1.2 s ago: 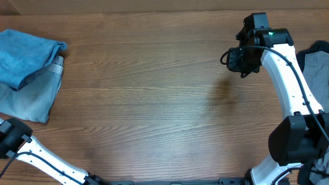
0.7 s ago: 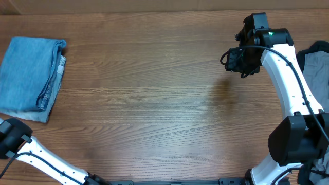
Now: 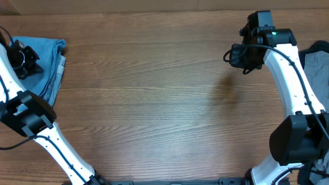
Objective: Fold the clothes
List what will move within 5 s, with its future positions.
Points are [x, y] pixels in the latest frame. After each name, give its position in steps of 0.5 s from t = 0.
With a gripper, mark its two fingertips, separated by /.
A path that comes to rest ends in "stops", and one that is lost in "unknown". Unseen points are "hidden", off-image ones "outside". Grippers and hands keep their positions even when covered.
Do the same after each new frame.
robot's left gripper: [44, 70]/[44, 70] [75, 58]/[75, 58] [72, 63]/[72, 63] [65, 59]/[65, 59] [84, 29]/[84, 29] [82, 36]/[84, 36] [72, 38]/[103, 33] stops
robot's right gripper: [232, 63]/[236, 64] [234, 62]/[237, 62] [234, 59]/[237, 60] [234, 59]/[237, 59] [248, 51]/[271, 58] [258, 49]/[282, 58] [258, 48]/[282, 58] [253, 36]/[282, 44] [265, 104]/[302, 94] [241, 103]/[270, 96] [237, 102]/[264, 98]

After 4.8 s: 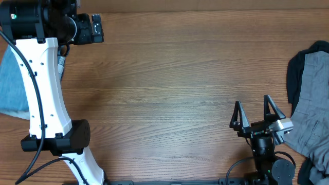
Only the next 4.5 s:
robot's left gripper: [71, 38]/[102, 33] [71, 38]/[102, 33] [71, 38]/[102, 33] [55, 38]/[92, 34] [43, 120]/[86, 119] [77, 95]/[109, 99] [75, 96]/[106, 98] [67, 107]/[95, 101] [76, 113]/[103, 107] [77, 112]/[103, 107]
robot's right gripper: [238, 102]/[265, 96] [234, 105]/[258, 104] stops

